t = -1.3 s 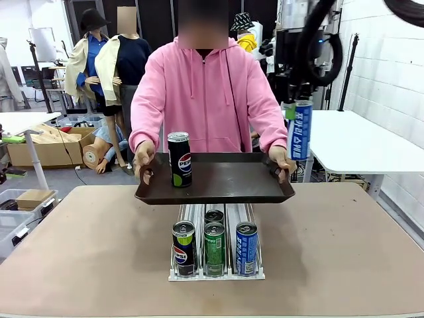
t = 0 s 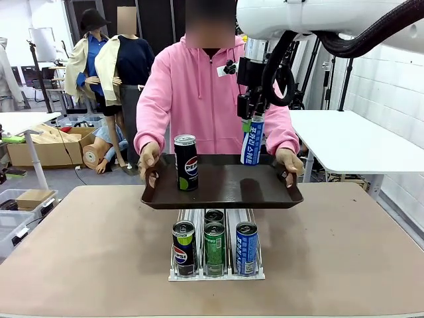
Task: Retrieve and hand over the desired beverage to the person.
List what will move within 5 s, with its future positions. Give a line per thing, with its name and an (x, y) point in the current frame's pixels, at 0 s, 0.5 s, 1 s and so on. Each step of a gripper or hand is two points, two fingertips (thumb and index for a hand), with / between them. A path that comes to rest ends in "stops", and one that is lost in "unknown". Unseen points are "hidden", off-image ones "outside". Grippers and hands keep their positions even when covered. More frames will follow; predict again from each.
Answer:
blue Pocari Sweat can: (252, 140) (252, 146) (252, 152) (252, 154) (252, 159) (254, 157) (255, 156) (255, 157) (255, 157) (254, 154) (259, 141)
black Pepsi can: (186, 163) (185, 163) (184, 163) (183, 162) (185, 167) (186, 166) (186, 165) (187, 166) (187, 166) (187, 162) (201, 149)
dark brown serving tray: (222, 182) (221, 182) (219, 182) (219, 182) (219, 185) (221, 184) (222, 183) (223, 184) (223, 184) (222, 180) (230, 166)
hand on the left: (150, 164)/(143, 180) (149, 164)/(141, 180) (148, 164)/(140, 181) (148, 164)/(140, 181) (150, 166)/(142, 184) (151, 165)/(143, 183) (152, 164)/(144, 182) (153, 165)/(144, 183) (153, 165)/(144, 183) (154, 162)/(145, 179) (173, 149)/(166, 166)
hand on the right: (291, 170)/(298, 176) (291, 169)/(297, 176) (289, 169)/(295, 177) (288, 169)/(295, 177) (289, 174)/(295, 181) (291, 173)/(298, 179) (291, 172)/(298, 179) (292, 172)/(298, 180) (292, 172)/(298, 180) (291, 169)/(297, 176) (292, 154)/(297, 162)
robot's right gripper: (256, 126)/(245, 130) (256, 130)/(246, 134) (256, 136)/(246, 141) (255, 138)/(245, 142) (257, 133)/(243, 140) (262, 123)/(247, 131) (266, 121)/(250, 129) (266, 121)/(250, 129) (266, 121)/(250, 129) (263, 118)/(247, 126) (290, 122)/(274, 126)

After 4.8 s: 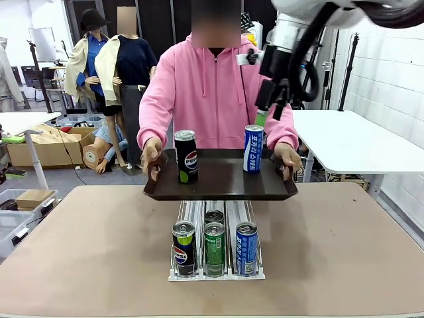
blue Pocari Sweat can: (253, 149) (268, 129) (282, 109) (296, 100) (309, 105) (323, 111) (327, 116) stops
black Pepsi can: (186, 157) (224, 136) (262, 115) (295, 105) (321, 111) (343, 117) (348, 123) stops
dark brown serving tray: (220, 175) (246, 152) (272, 129) (296, 116) (317, 119) (335, 123) (341, 129) stops
hand on the left: (154, 156)/(146, 174) (200, 137)/(196, 154) (246, 118)/(247, 134) (286, 109)/(290, 124) (318, 113)/(323, 126) (346, 119)/(350, 131) (350, 123)/(356, 136) (346, 124)/(353, 136) (312, 136)/(312, 144) (267, 170)/(262, 178) (280, 170)/(275, 177)
hand on the right: (290, 164)/(295, 172) (296, 140)/(301, 147) (302, 116)/(307, 123) (307, 102)/(311, 109) (311, 105)/(314, 110) outside outside outside (294, 110)/(291, 115) outside (243, 156)/(240, 159)
robot's right gripper: (273, 120)/(257, 124) (317, 123)/(302, 124) (349, 139)/(339, 133) (356, 160)/(352, 150) (371, 177)/(374, 158) (376, 176)/(379, 157) stops

